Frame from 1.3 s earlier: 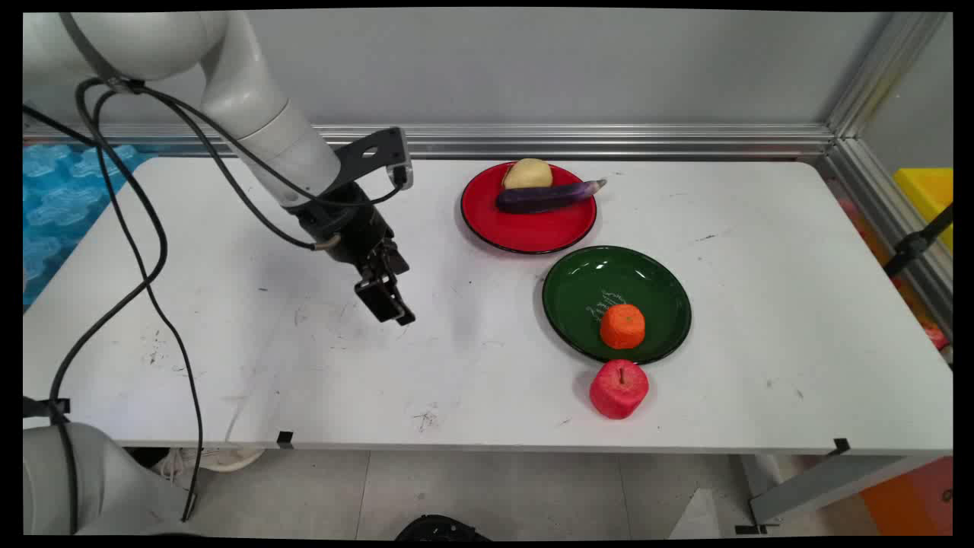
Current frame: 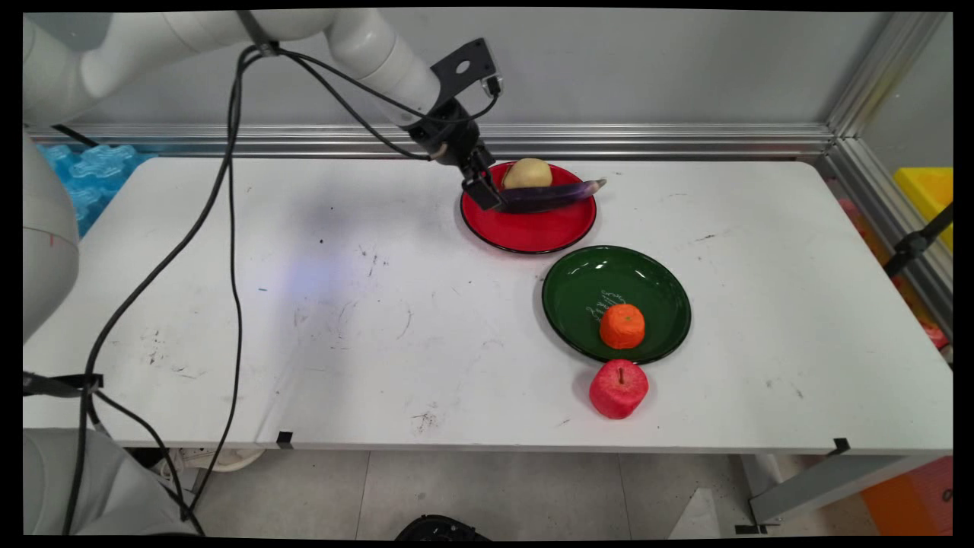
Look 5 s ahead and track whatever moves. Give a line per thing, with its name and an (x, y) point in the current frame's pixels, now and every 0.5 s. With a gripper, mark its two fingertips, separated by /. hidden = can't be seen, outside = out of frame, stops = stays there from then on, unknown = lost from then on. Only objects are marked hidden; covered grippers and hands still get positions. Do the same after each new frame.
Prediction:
purple eggplant: (546, 198) (546, 198) (546, 198) (546, 198) (546, 198) (551, 191) (558, 182) (566, 175) (586, 196) (606, 216) (622, 236)
robot gripper: (492, 207)/(490, 164) (516, 205)/(514, 161) (543, 204)/(540, 161) (563, 205)/(558, 164) (571, 209)/(566, 170) (579, 202)/(575, 169) (588, 191)/(584, 165) (598, 183)/(595, 163) (619, 203)/(615, 183) (639, 224)/(635, 203) (655, 243)/(650, 221)

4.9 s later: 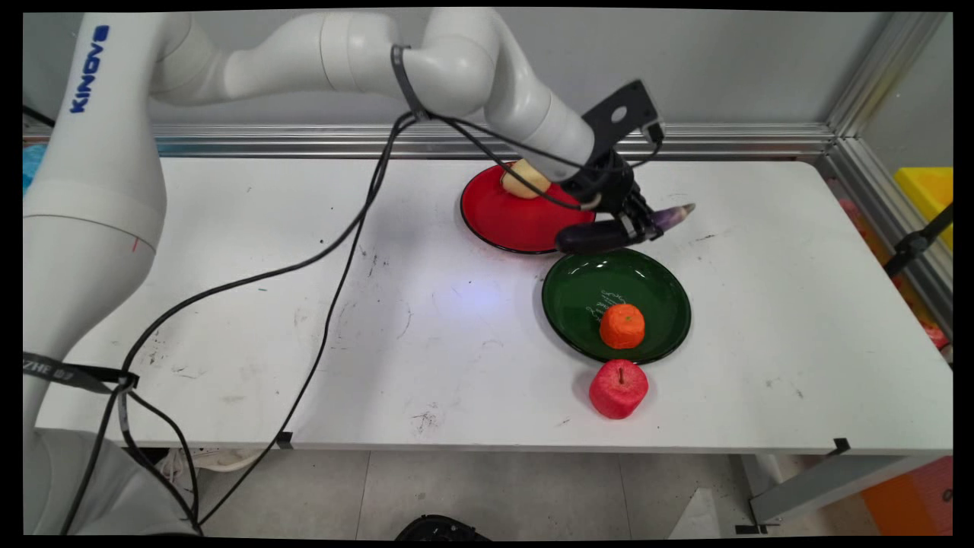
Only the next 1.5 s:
purple eggplant: (621, 231) (624, 247) (626, 263) (629, 276)
robot gripper: (654, 239)/(650, 218) (657, 254)/(652, 231) (659, 269)/(654, 244) (660, 282)/(656, 254)

